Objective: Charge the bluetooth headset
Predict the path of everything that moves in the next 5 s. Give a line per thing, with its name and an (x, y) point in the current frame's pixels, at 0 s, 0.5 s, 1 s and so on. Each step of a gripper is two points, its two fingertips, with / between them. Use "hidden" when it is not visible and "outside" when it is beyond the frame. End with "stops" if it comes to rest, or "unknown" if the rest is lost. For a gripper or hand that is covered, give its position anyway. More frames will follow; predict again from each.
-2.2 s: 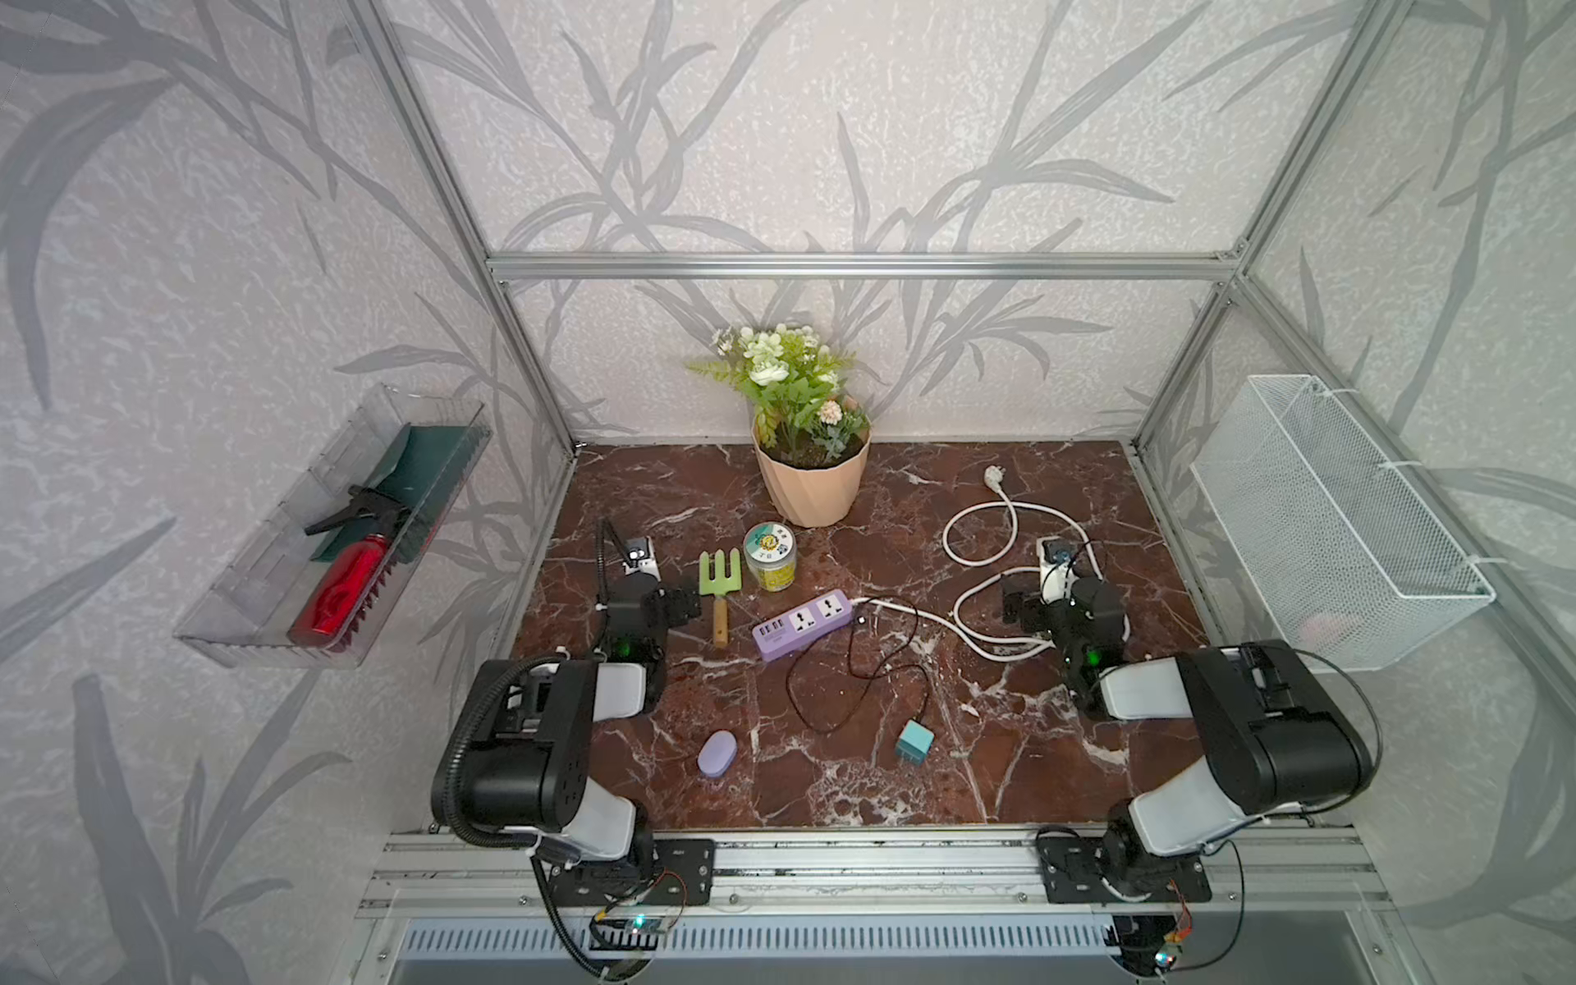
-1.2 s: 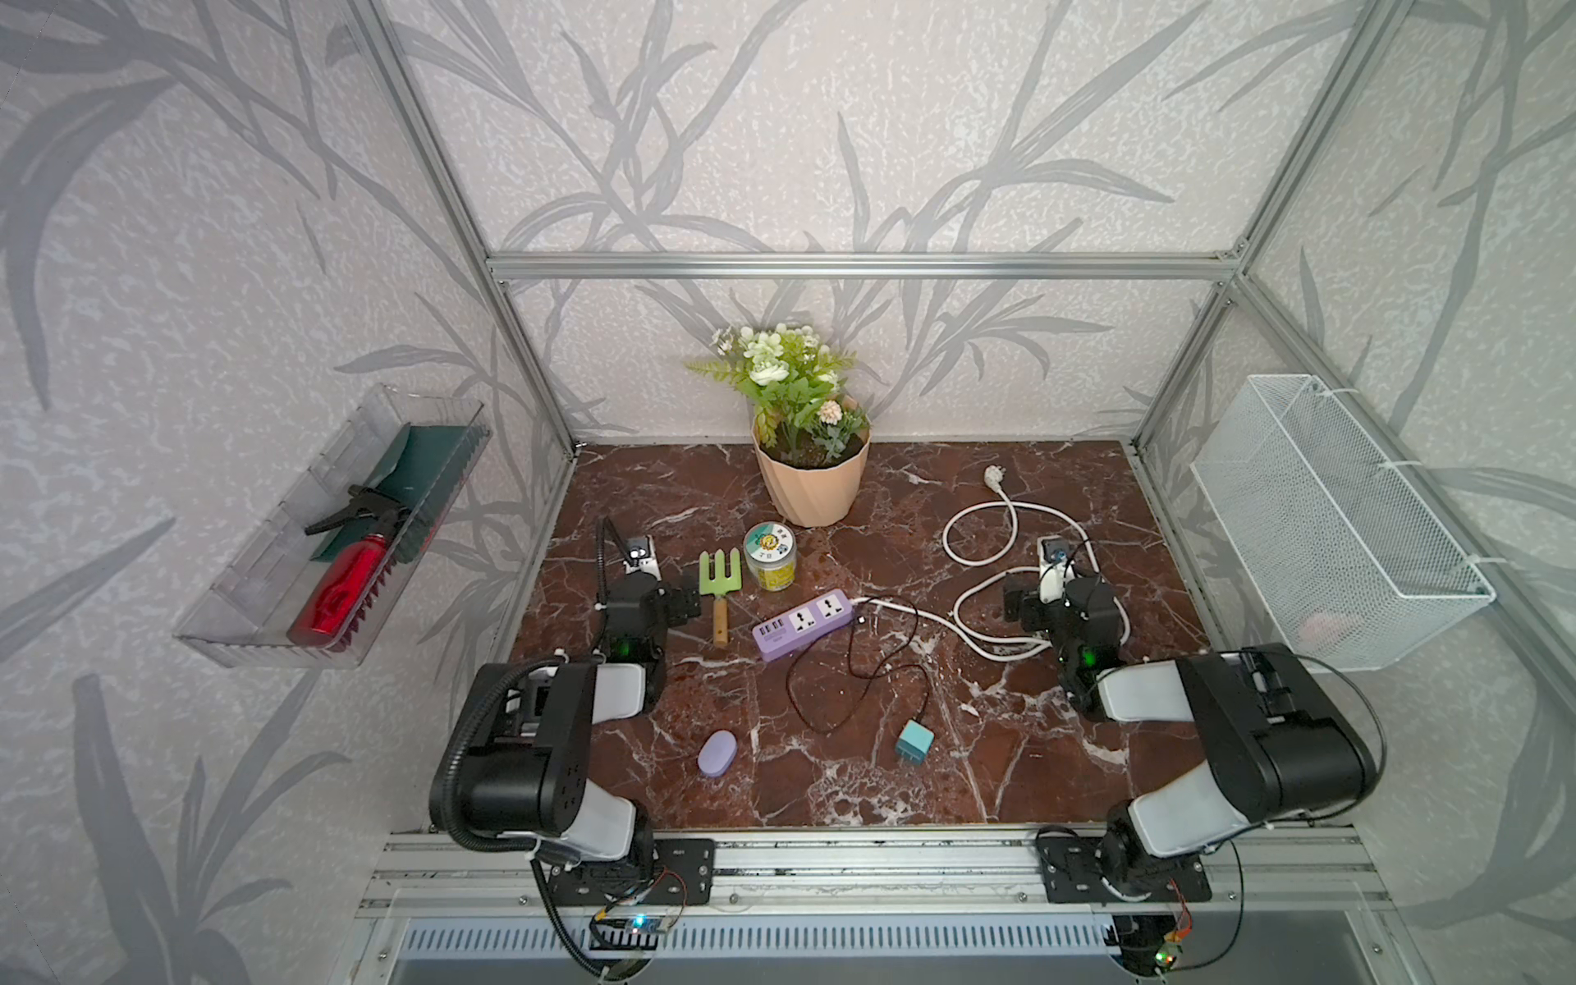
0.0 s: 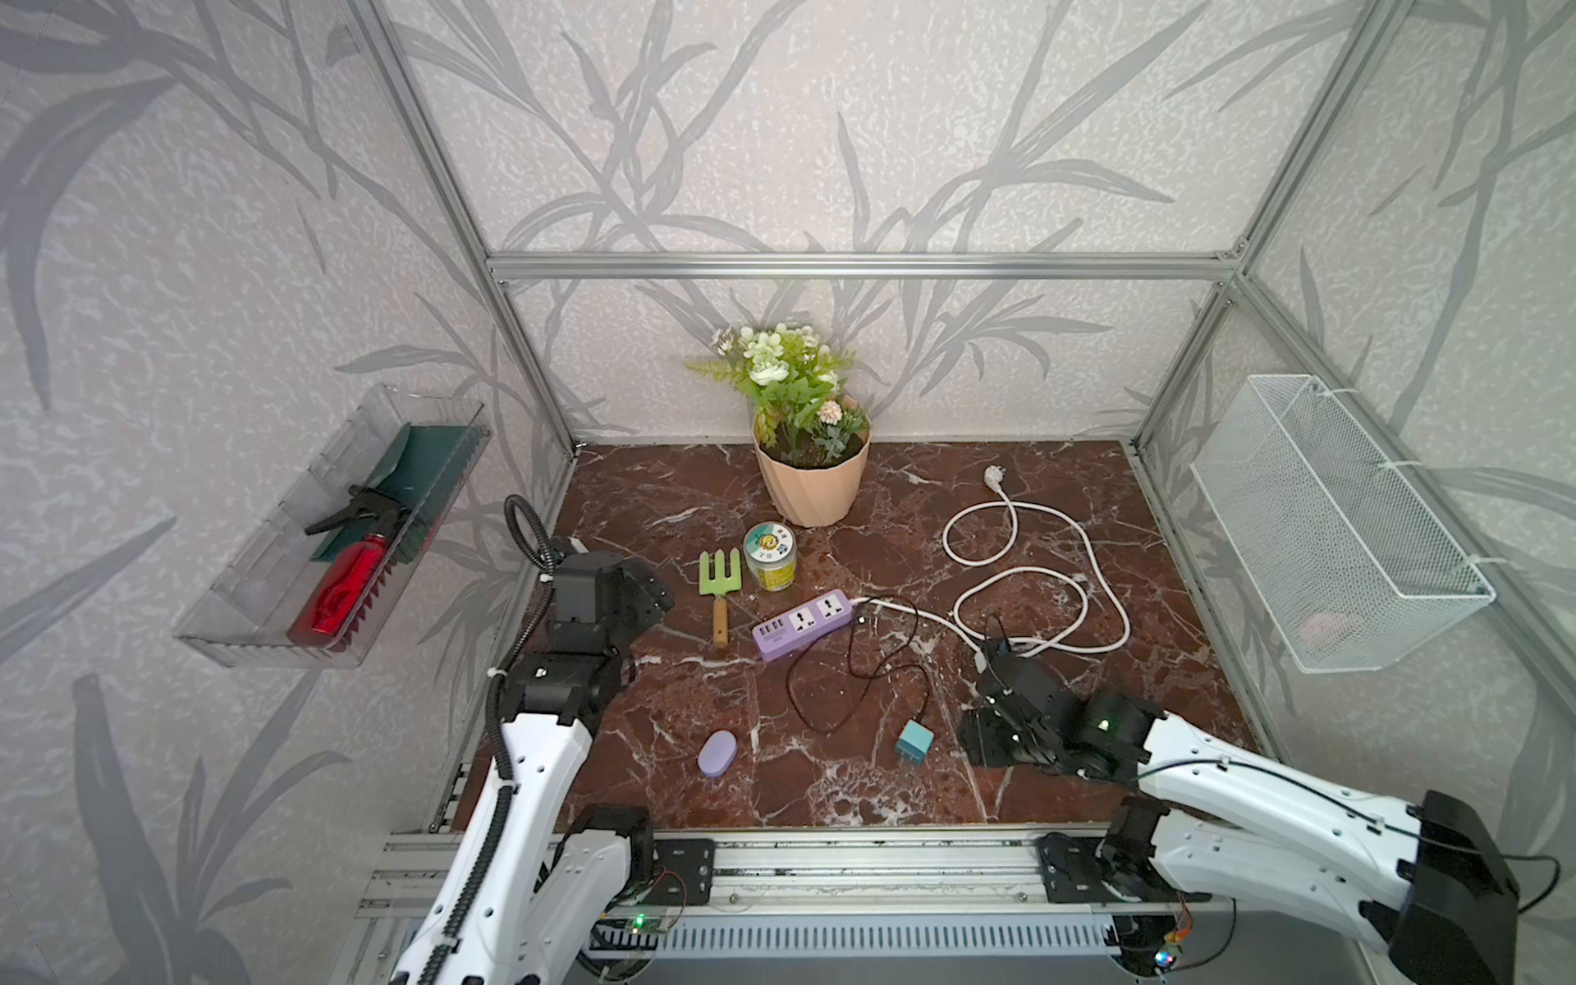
teal charger cube: (914, 741) (914, 741) (914, 741) (914, 741) (914, 741) (910, 742) (903, 744) (899, 743) (892, 741) (893, 742) (891, 713)
robot's left gripper: (606, 609)/(653, 574) (619, 616)/(668, 580) (626, 616)/(674, 582) (629, 619)/(677, 585) (633, 624)/(681, 590) (636, 630)/(683, 596) stops
robot's right gripper: (954, 732)/(988, 729) (902, 720)/(923, 720) (898, 698)/(914, 699) (904, 696)/(926, 699) (905, 716)/(947, 724) (884, 733)/(929, 744) (873, 720)/(916, 733) (870, 727)/(916, 743) (866, 723)/(904, 742) (874, 730)/(900, 742) (875, 711)/(900, 711)

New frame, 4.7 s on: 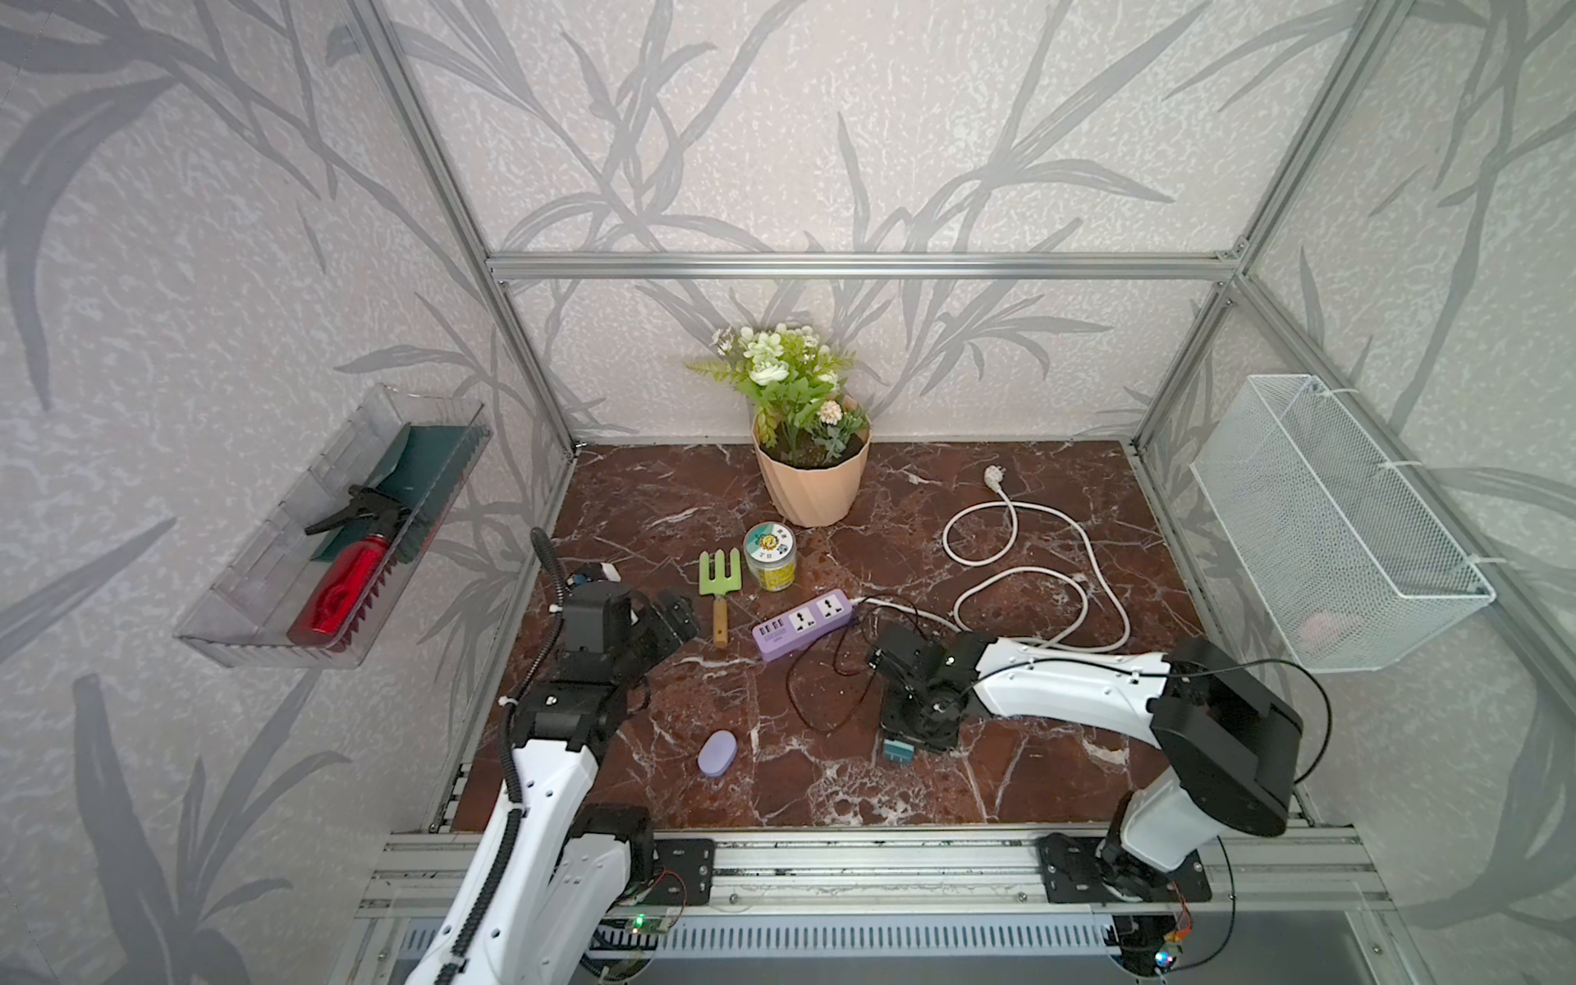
teal charger cube: (899, 744) (884, 687) (850, 609) (831, 563) (835, 573) (840, 586) (836, 589) (831, 588) (835, 587) (838, 590) (840, 598)
black charging cable: (850, 667) (842, 657) (831, 641) (826, 630) (828, 632) (829, 636) (826, 638) (825, 638) (828, 638) stops
robot's left gripper: (645, 633)/(691, 600) (647, 635)/(693, 602) (676, 641)/(703, 618) (720, 633)/(736, 619) (773, 616)/(796, 598) (792, 580)/(812, 567) (790, 556)/(811, 546) (786, 558)/(807, 548) stops
robot's right gripper: (880, 730)/(906, 739) (867, 683)/(891, 681) (833, 569)/(856, 560) (812, 556)/(835, 546) (815, 565)/(837, 557) (833, 591)/(855, 585) (819, 592)/(840, 585) (815, 585)/(835, 579) (821, 582)/(842, 576) (822, 589)/(843, 583) (822, 598)/(844, 593)

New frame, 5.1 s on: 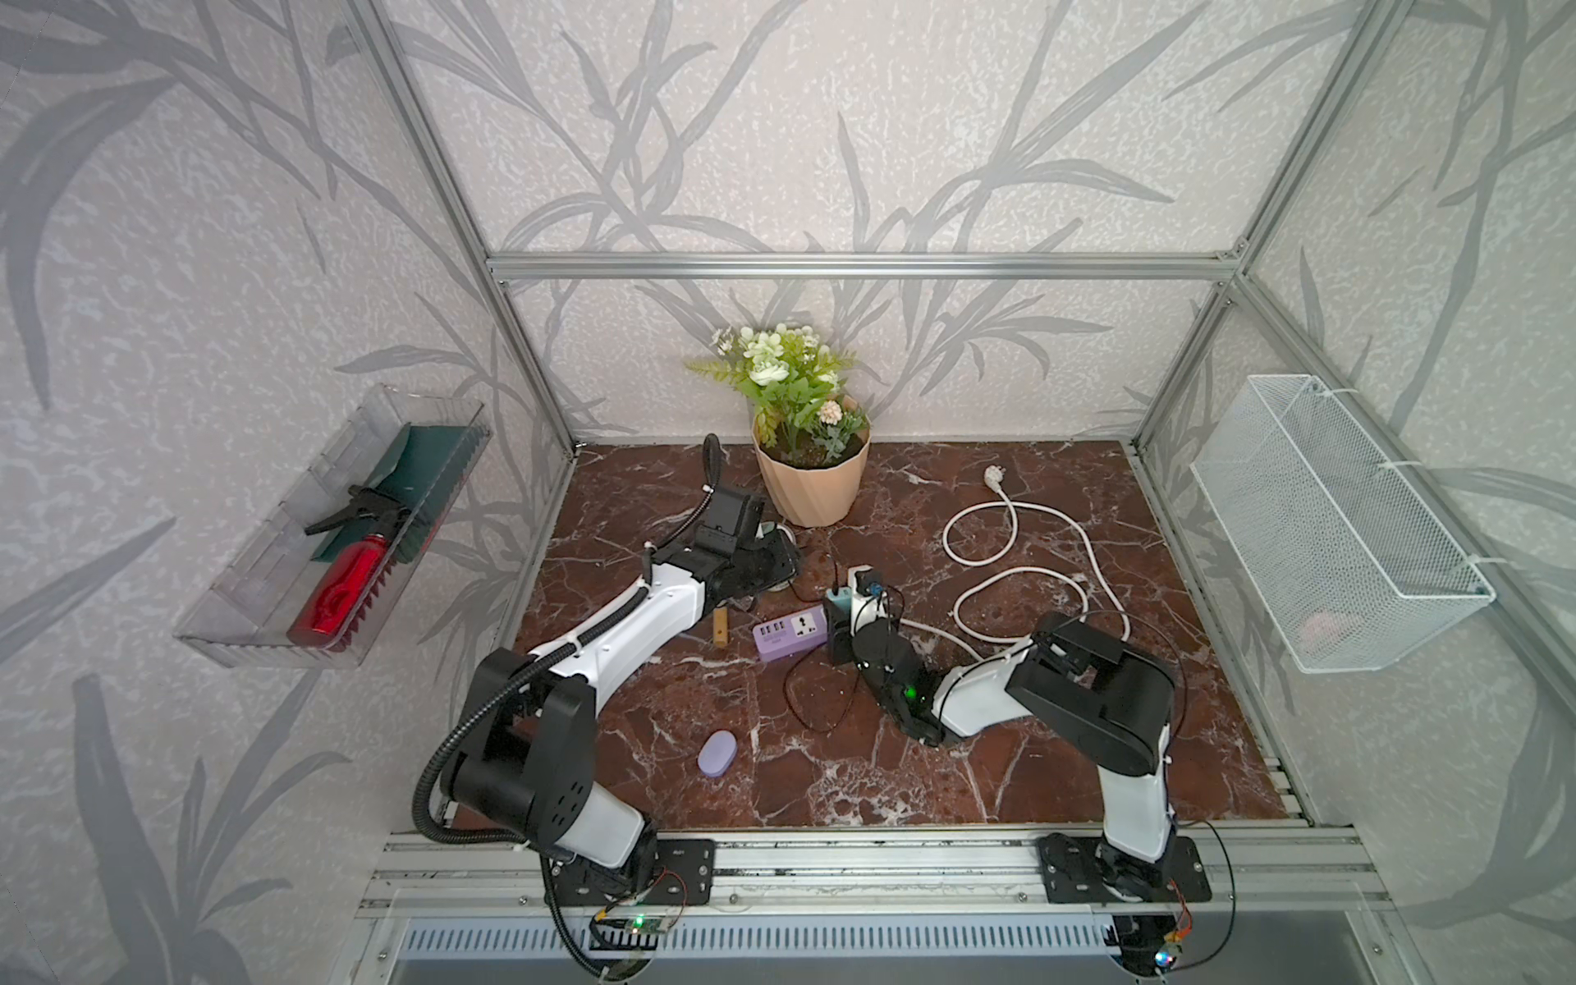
robot's left gripper: (779, 566)/(800, 556) (777, 577)/(797, 566) (767, 627)/(779, 619) (777, 636)/(785, 631) (786, 626)/(792, 622) (782, 623)/(789, 619) (792, 620)/(798, 616) (780, 621)/(802, 607) (750, 629)/(769, 617) (742, 652)/(761, 641) (765, 657)/(780, 648)
robot's right gripper: (823, 601)/(845, 596) (828, 616)/(850, 611) (829, 620)/(851, 615) (829, 623)/(851, 618) (826, 628)/(849, 623) (821, 627)/(844, 623) (839, 671)/(879, 653) (907, 609)/(934, 604) (904, 645)/(912, 644) (853, 642)/(864, 644) (852, 638)/(867, 642)

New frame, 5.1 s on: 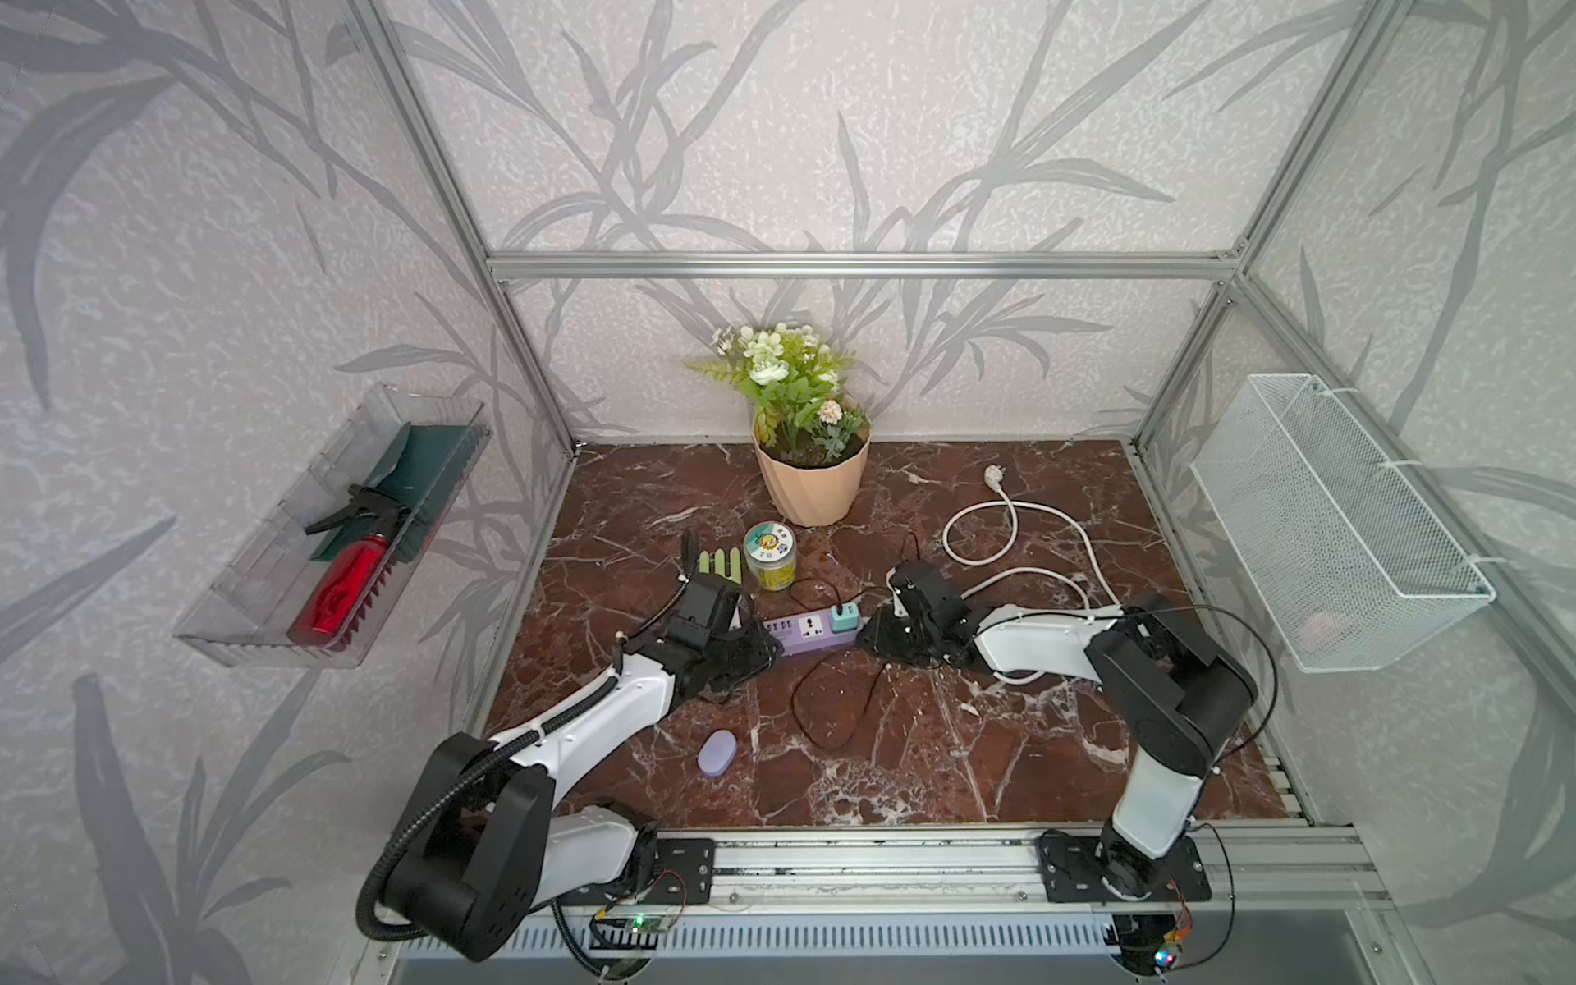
black charging cable: (845, 667) (845, 657) (845, 653) (846, 654) (855, 651) (875, 642) (886, 632) stops
robot's left gripper: (769, 657)/(782, 649) (769, 656)/(783, 648) (766, 653)/(780, 646) (769, 656)/(780, 651) (793, 691)/(809, 688) (840, 696)/(853, 695) (874, 697)/(887, 696) (782, 653)/(798, 649) (750, 664)/(765, 659) stops
robot's right gripper: (854, 637)/(867, 642) (849, 627)/(864, 630) (835, 634)/(849, 635) (867, 651)/(873, 650) (877, 645)/(886, 644) (895, 638)/(906, 637) (870, 628)/(884, 626) (848, 616)/(862, 614) (857, 609)/(869, 608) stops

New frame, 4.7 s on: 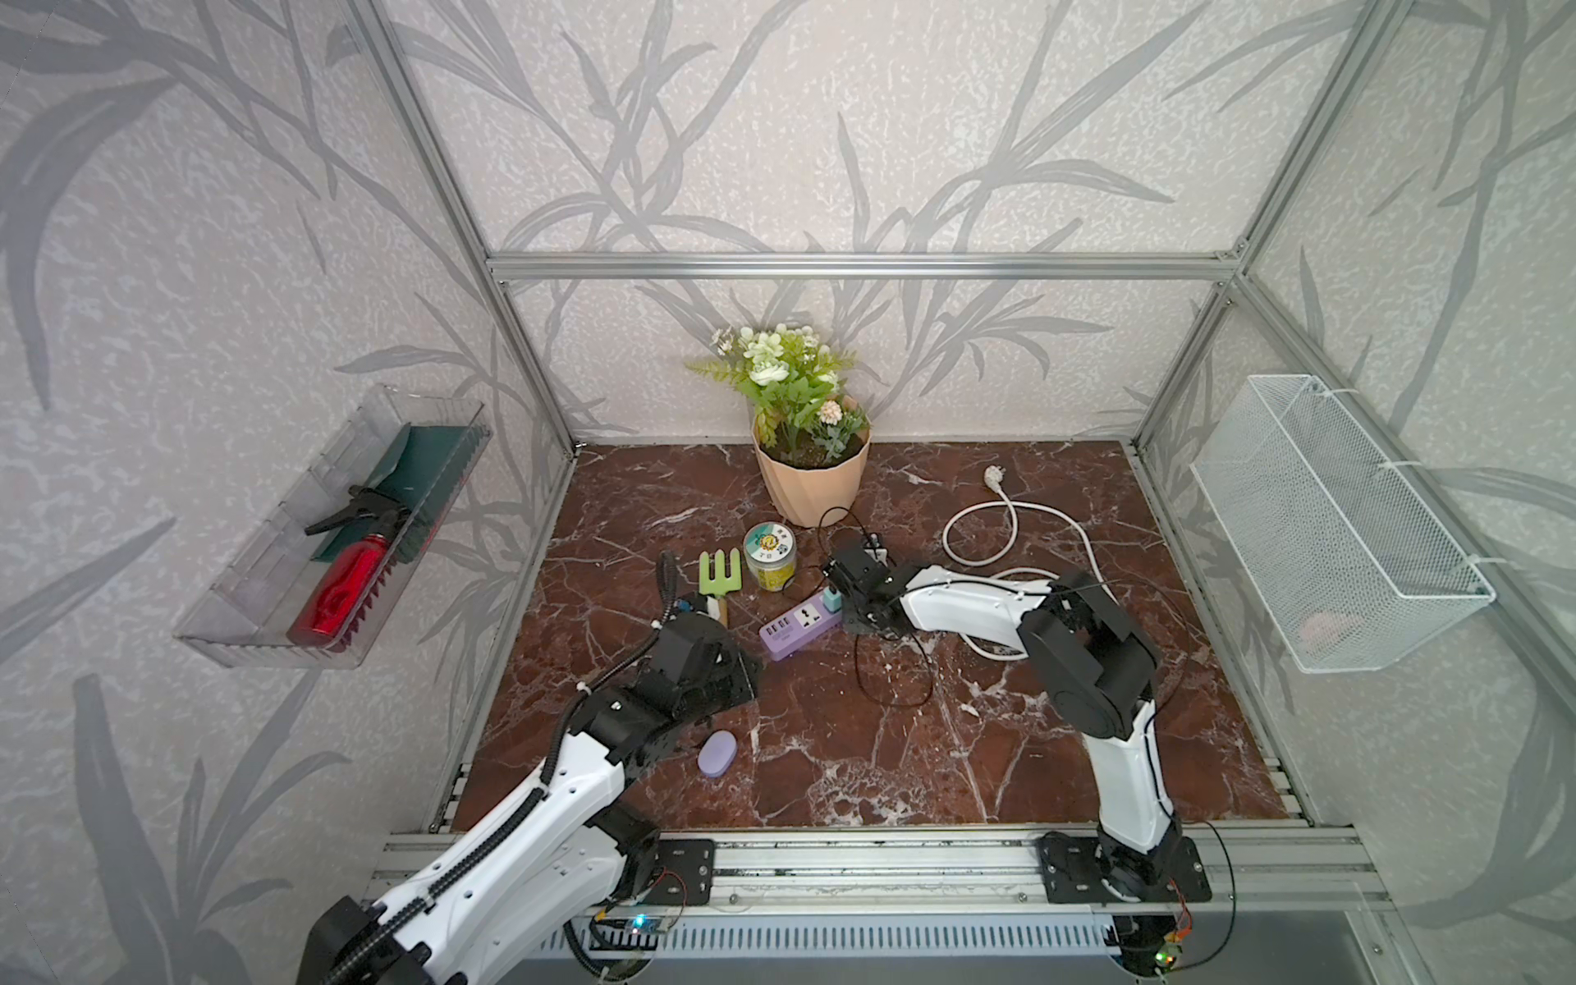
black charging cable: (879, 621) (882, 621) (896, 628) (896, 623) (870, 619) (856, 614) (853, 611) (848, 611) (847, 606) stops
robot's left gripper: (745, 669)/(760, 664) (744, 668)/(759, 663) (739, 669)/(763, 660) (759, 636)/(782, 624) (793, 617)/(816, 594) (809, 589)/(821, 575) (819, 583)/(825, 575) (819, 580)/(822, 577) (824, 573)/(824, 573) (824, 551)/(825, 551) (819, 544)/(819, 544)
robot's right gripper: (860, 609)/(871, 609) (861, 603)/(867, 603) (869, 620)/(873, 620) (853, 607)/(855, 607) (823, 590)/(824, 590) (817, 561)/(818, 561) (812, 567)/(812, 568) (805, 560)/(805, 561) (792, 555)/(800, 565) (860, 554)/(879, 544) (825, 587)/(851, 566)

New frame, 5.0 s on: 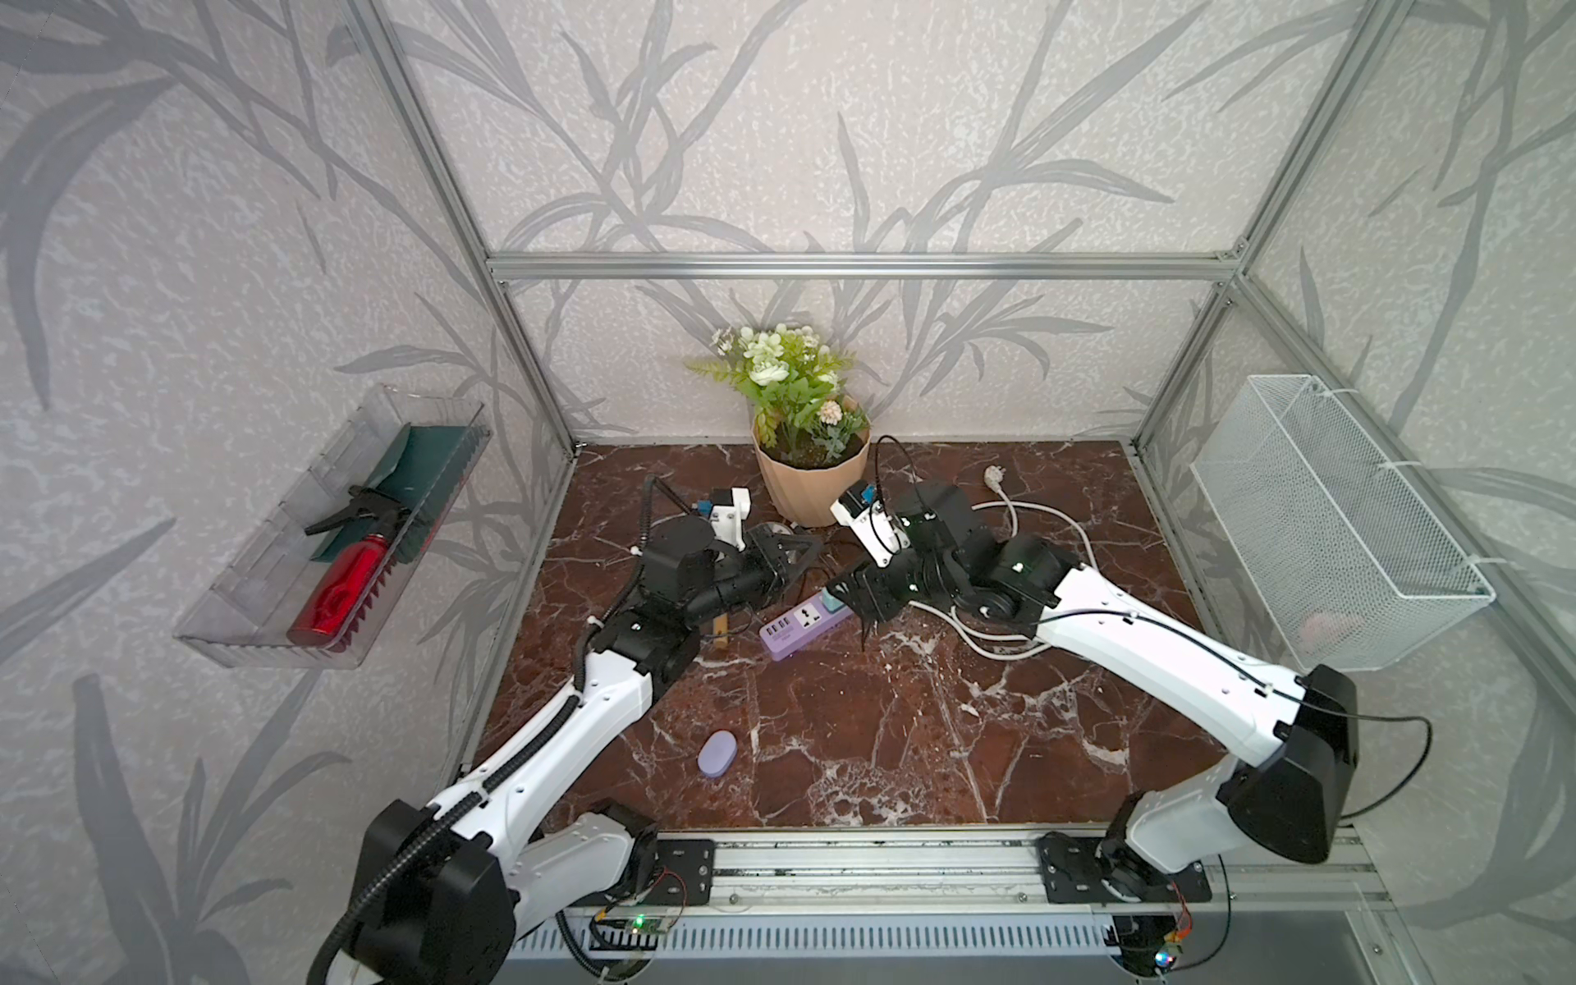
black charging cable: (842, 596) (841, 597) (840, 598) (845, 599) (851, 602) (850, 603) (850, 603) (848, 603) (844, 598) (833, 578) (821, 558)
robot's left gripper: (819, 543)/(819, 543) (815, 555)/(815, 554) (816, 555)/(816, 555) (795, 555)/(807, 532) (791, 554)/(799, 536) (801, 554)/(805, 545) (803, 555)/(805, 551) (803, 551)/(803, 551) (798, 542)/(798, 542) (791, 508)/(791, 508) (786, 495)/(786, 495)
robot's right gripper: (823, 585)/(849, 564) (810, 574)/(816, 568) (811, 569)/(812, 569) (821, 579)/(822, 579) (836, 585)/(836, 584) (834, 590)/(834, 590) (835, 587)/(835, 587) (831, 586)/(835, 578) (852, 565)/(866, 546) (789, 606)/(809, 592) (782, 512)/(802, 508)

